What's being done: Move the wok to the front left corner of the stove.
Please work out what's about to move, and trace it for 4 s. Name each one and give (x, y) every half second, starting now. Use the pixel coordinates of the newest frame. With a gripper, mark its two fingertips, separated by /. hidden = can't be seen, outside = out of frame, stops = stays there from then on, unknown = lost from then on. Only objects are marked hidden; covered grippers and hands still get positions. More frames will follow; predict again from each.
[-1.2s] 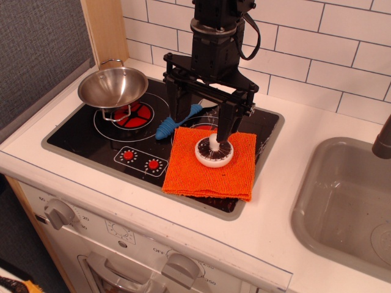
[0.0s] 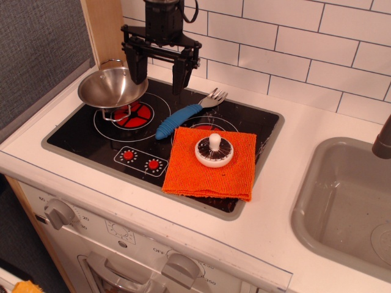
silver metal wok: (113, 89) (114, 88) (116, 86) (117, 85) (121, 82) (83, 118) (71, 125) (56, 134) (62, 140)
black robot gripper: (138, 83)/(177, 93) (139, 84)/(168, 93) (139, 85)/(158, 93) (140, 85)/(149, 93) (146, 88)/(154, 94) (111, 124)/(119, 131) (96, 132)/(104, 140) (81, 143)/(93, 151) (90, 131)/(111, 137)

